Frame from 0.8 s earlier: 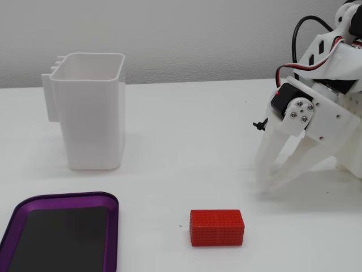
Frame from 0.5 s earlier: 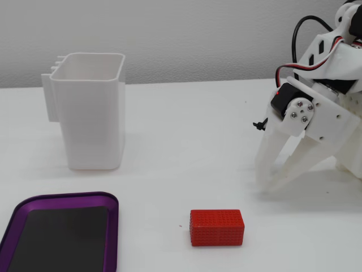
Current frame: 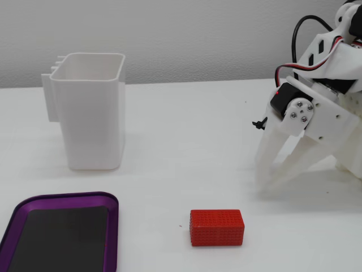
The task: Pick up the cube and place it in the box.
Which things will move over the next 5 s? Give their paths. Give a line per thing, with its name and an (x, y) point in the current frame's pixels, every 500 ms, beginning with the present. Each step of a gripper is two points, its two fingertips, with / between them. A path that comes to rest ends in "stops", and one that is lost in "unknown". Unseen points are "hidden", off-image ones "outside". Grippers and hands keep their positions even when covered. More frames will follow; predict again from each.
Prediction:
red block: (217, 228) (217, 228) (217, 228) (217, 228) (217, 228) (217, 228) (210, 229) (198, 230) (192, 227) (175, 203) (158, 179)
white robot gripper: (259, 188)/(265, 192) (245, 155)/(256, 164) (192, 147)/(243, 175) (207, 156)/(247, 192) (217, 169)/(251, 210) (218, 174)/(252, 217) (213, 174)/(246, 216) (200, 187)/(233, 231) (183, 190)/(216, 237) (159, 181)/(195, 216) (135, 172)/(175, 195)

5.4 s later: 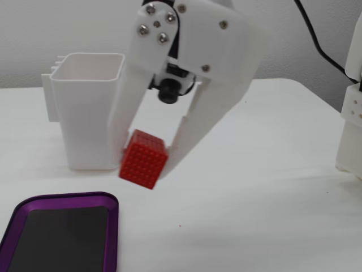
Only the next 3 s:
red block: (144, 159) (63, 203) (48, 215) (33, 227) (18, 239) stops
white robot gripper: (115, 165)/(158, 178) (27, 205)/(88, 209) (38, 176)/(100, 182) (49, 146)/(112, 155) (61, 117)/(123, 128) (200, 59)/(243, 92) (240, 159)/(277, 178)

